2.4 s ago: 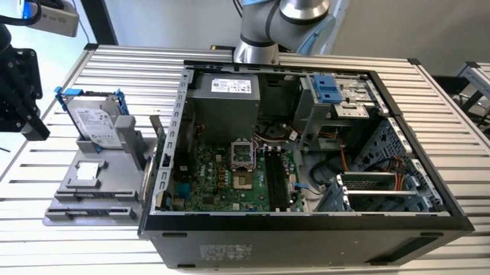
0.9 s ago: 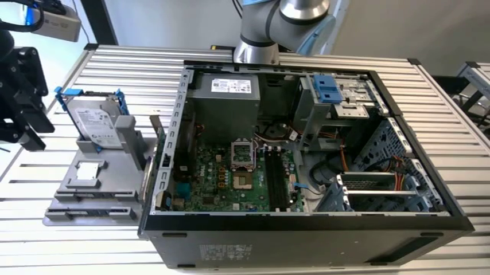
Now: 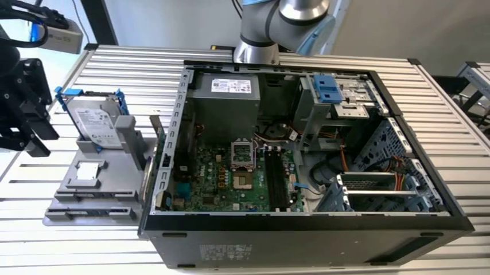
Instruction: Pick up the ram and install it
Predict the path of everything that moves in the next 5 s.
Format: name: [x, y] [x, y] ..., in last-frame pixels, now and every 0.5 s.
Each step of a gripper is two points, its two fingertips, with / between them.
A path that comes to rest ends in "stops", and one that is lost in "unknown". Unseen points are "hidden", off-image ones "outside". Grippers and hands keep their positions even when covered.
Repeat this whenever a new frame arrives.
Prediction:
gripper: [54, 115]/[27, 166] [56, 120]/[30, 170] [57, 121]/[31, 171] [57, 121]/[31, 171] [58, 124]/[32, 174] [59, 128]/[34, 178] [60, 131]/[35, 181] [61, 133]/[37, 182] [63, 136]/[40, 185] [65, 138]/[42, 187] [67, 141]/[45, 190]

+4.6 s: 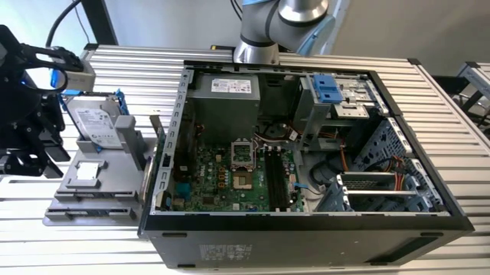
gripper: [65, 139]/[43, 188] [67, 142]/[45, 190] [69, 144]/[47, 193] [71, 147]/[50, 195] [72, 152]/[50, 200] [73, 157]/[52, 205] [75, 160]/[55, 208] [76, 164]/[56, 213] [78, 168]/[58, 217] [82, 171]/[63, 219] [84, 173]/[65, 221]

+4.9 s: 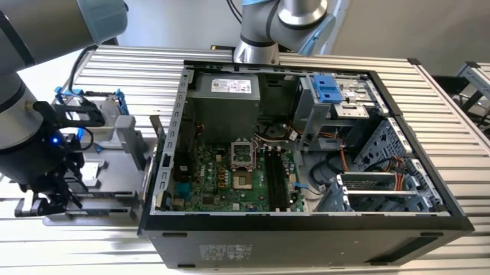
gripper: [83, 172]/[65, 221] [85, 174]/[66, 222] [86, 176]/[68, 224] [88, 178]/[70, 226] [89, 181]/[72, 227] [91, 183]/[74, 229] [94, 184]/[77, 230] [95, 185]/[79, 231] stops

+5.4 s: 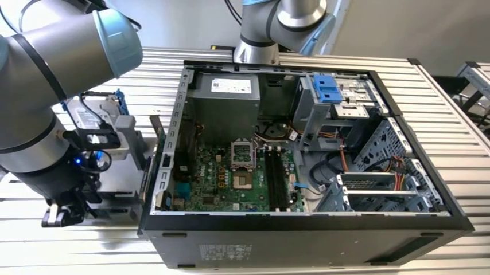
RAM stick: [90, 213] [90, 211] [90, 210] [89, 208] [88, 207] [87, 206] [85, 203] [79, 196] [73, 189] [67, 181] [61, 173]
gripper: [98, 184]/[81, 229] [93, 208]/[93, 208] [93, 208]/[93, 208] [93, 208]/[93, 208] [93, 208]/[93, 208] [92, 207]/[92, 207] [87, 201]/[87, 201] [82, 195]/[82, 195] [77, 187]/[77, 187] [71, 180]/[71, 180] [64, 172]/[64, 172]

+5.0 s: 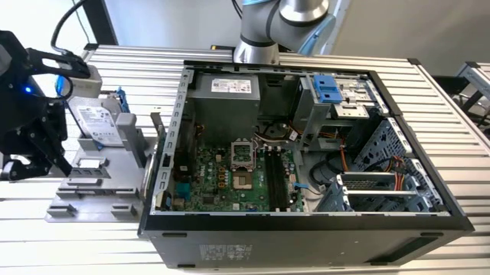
RAM stick: [61, 173] [55, 164] [49, 155] [45, 150] [43, 145] [40, 141] [49, 141] [60, 141] [71, 141] [85, 141] [100, 141]
gripper: [64, 172]/[64, 172] [56, 163]/[56, 163] [48, 154]/[48, 154] [44, 149]/[44, 149] [39, 142]/[39, 142] [35, 137]/[35, 137] [44, 137]/[44, 137] [62, 137]/[62, 137] [79, 137]/[79, 137] [81, 137]/[81, 137] [95, 138]/[95, 138]

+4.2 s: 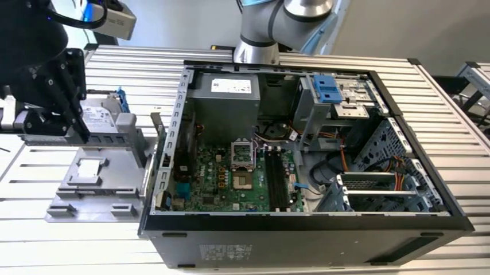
RAM stick: [76, 141] [91, 141] [106, 141] [121, 141] [136, 141] [153, 141] [171, 141] [188, 141] [204, 141] [220, 141] [236, 141]
gripper: [80, 137]/[80, 137] [85, 137]/[85, 137] [102, 138]/[102, 138] [121, 138]/[121, 138] [139, 138]/[139, 138] [157, 138]/[157, 138] [174, 139]/[174, 139] [191, 139]/[191, 139] [206, 139]/[206, 139] [221, 139]/[221, 139] [238, 139]/[238, 139]

